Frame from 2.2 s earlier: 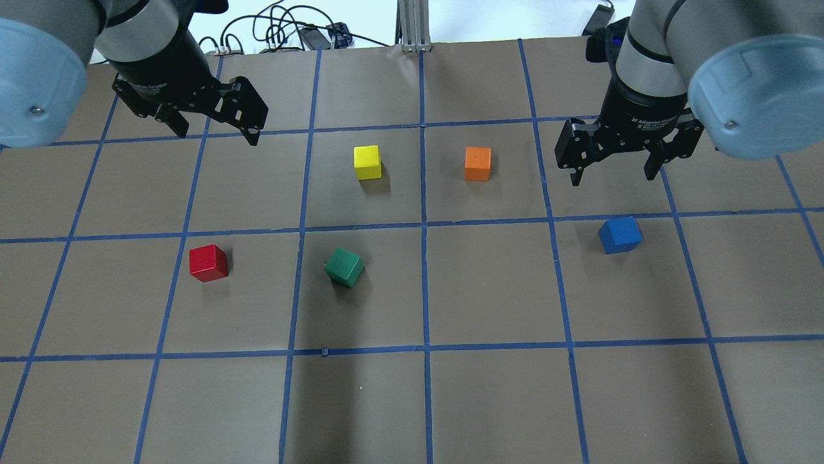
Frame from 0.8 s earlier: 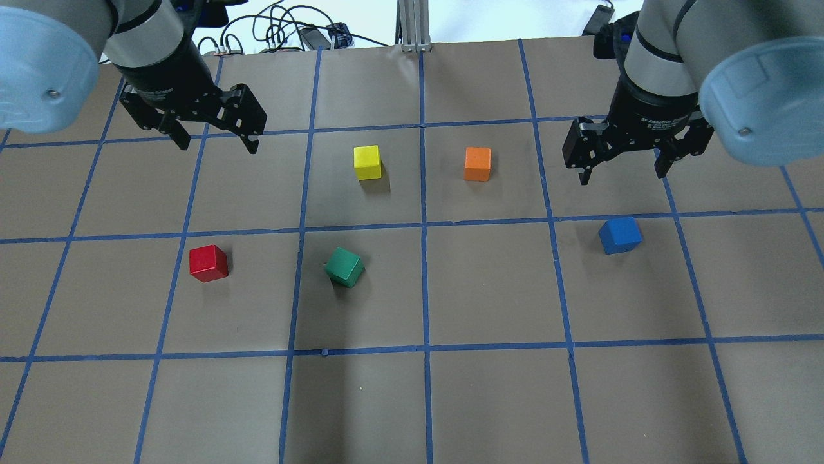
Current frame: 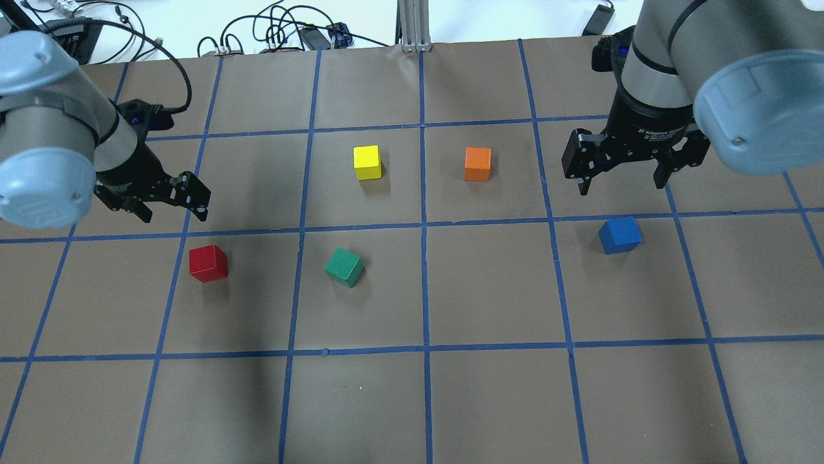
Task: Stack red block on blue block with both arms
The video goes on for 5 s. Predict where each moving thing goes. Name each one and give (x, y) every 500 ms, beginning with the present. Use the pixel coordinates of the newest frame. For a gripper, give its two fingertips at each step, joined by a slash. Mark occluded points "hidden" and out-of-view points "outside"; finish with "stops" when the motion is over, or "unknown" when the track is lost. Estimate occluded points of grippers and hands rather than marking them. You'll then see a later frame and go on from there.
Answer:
red block: (209, 263) (209, 263) (209, 262) (211, 257) (255, 227) (343, 213) (400, 212) (414, 210) (426, 208) stops
robot's left gripper: (150, 217)/(201, 214) (173, 246)/(219, 243) (184, 255)/(225, 252) (194, 251)/(220, 249) (232, 217)/(260, 214) (333, 204)/(360, 199) (390, 206)/(416, 199) (400, 202)/(432, 194) (365, 169)/(410, 159) (260, 132)/(314, 127) (198, 116)/(261, 113)
robot's right gripper: (584, 189)/(653, 184) (585, 190)/(653, 184) (584, 190)/(653, 185) (582, 201)/(650, 196) (579, 203)/(646, 198) (575, 205)/(641, 200) (581, 202)/(648, 197) (593, 227)/(665, 221) (602, 233)/(677, 227) (592, 209)/(666, 204) (545, 192)/(609, 192)

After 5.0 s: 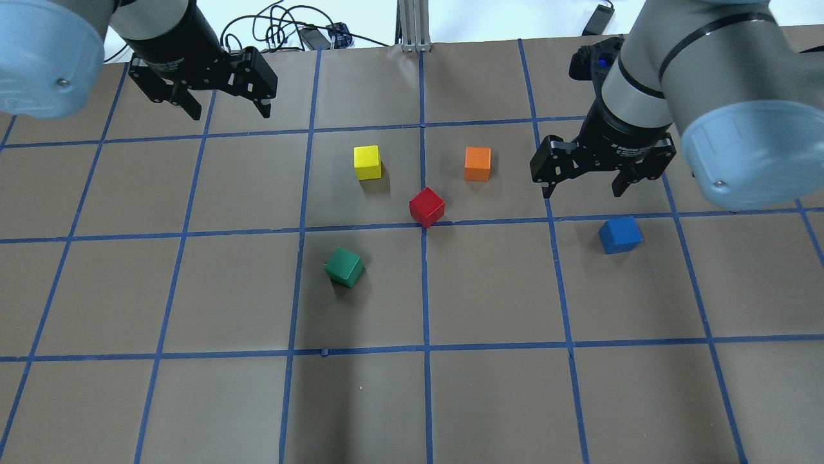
red block: (426, 208) (426, 208) (426, 208) (426, 208) (426, 208) (426, 208) (426, 208) (424, 206) (428, 203) (486, 196) (566, 205)
robot's left gripper: (197, 116)/(261, 113) (191, 131)/(256, 130) stops
robot's right gripper: (545, 191)/(608, 192) (494, 183)/(547, 198) (456, 185)/(499, 210) (436, 191)/(475, 218) (423, 190)/(460, 216) (417, 184)/(451, 209) (417, 189)/(450, 214) (416, 198)/(440, 216) (415, 197)/(436, 212) (469, 189)/(497, 199) (553, 204)/(585, 209)

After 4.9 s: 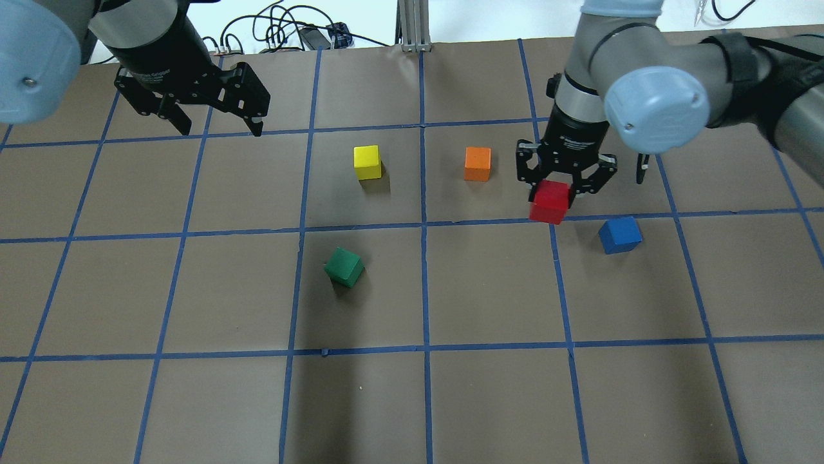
red block: (550, 202) (612, 214) (629, 217) stops
robot's right gripper: (529, 198)/(560, 205) (605, 214)/(637, 216) (612, 221)/(642, 218) (612, 226)/(641, 222) (620, 223)/(649, 219) (620, 225)/(649, 221) (619, 226)/(648, 223) (618, 225)/(646, 222) (618, 221)/(646, 218) (610, 220)/(657, 215) (618, 210)/(668, 204)

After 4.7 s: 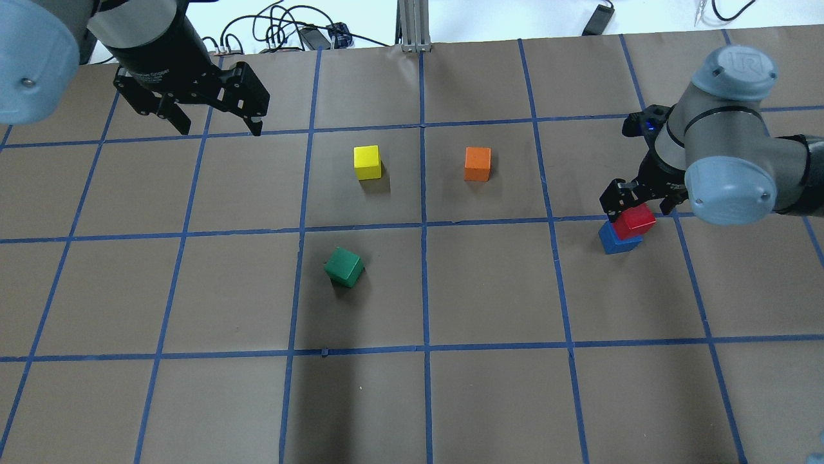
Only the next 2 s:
robot's right gripper: (612, 219)/(660, 212) (626, 201)/(681, 198) (600, 201)/(664, 199) (593, 187)/(661, 185) (584, 187)/(654, 188)

